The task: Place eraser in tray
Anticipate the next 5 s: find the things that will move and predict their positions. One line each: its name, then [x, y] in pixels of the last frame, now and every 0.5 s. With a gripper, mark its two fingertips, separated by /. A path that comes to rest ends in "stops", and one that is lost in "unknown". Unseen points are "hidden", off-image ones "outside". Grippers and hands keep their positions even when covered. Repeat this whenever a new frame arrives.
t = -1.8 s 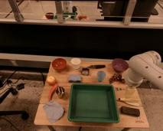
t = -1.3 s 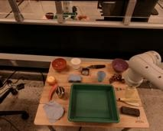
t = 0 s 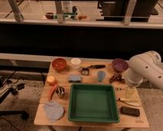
robot's right gripper: [127, 96]/[123, 77] [128, 96]/[123, 77] [137, 99]/[133, 79] [139, 102]/[138, 82] [139, 102]/[138, 82] [141, 107]/[141, 87] [139, 113]/[139, 93] [139, 120]/[138, 100] [141, 122]/[140, 102] [142, 122]/[140, 103] [142, 126]/[141, 107]

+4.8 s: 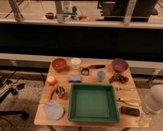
black rectangular eraser: [130, 111] [130, 111] [130, 111] [129, 111] [128, 111] [127, 113] [127, 117] [129, 119] [130, 116] [122, 113] [110, 112]
robot's right gripper: [142, 124]/[141, 104] [141, 126]/[140, 106] [140, 125]/[139, 106] [141, 126]/[139, 108] [137, 125]/[135, 106] [134, 125]/[132, 106] [132, 122]/[131, 110] [134, 122]/[133, 116] [137, 115]/[136, 114] [129, 111]/[129, 110] [114, 109]/[114, 108]

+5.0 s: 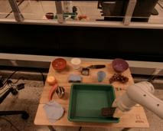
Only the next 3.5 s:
black rectangular eraser: [110, 112] [101, 110] [94, 110] [94, 110] [95, 107] [94, 102] stops
robot's right gripper: [114, 109]/[114, 108] [100, 107]/[100, 106] [97, 107]/[96, 104] [99, 112]/[95, 99] [100, 114]/[95, 97] [100, 115]/[95, 98] [100, 114]/[95, 97] [99, 113]/[95, 96]

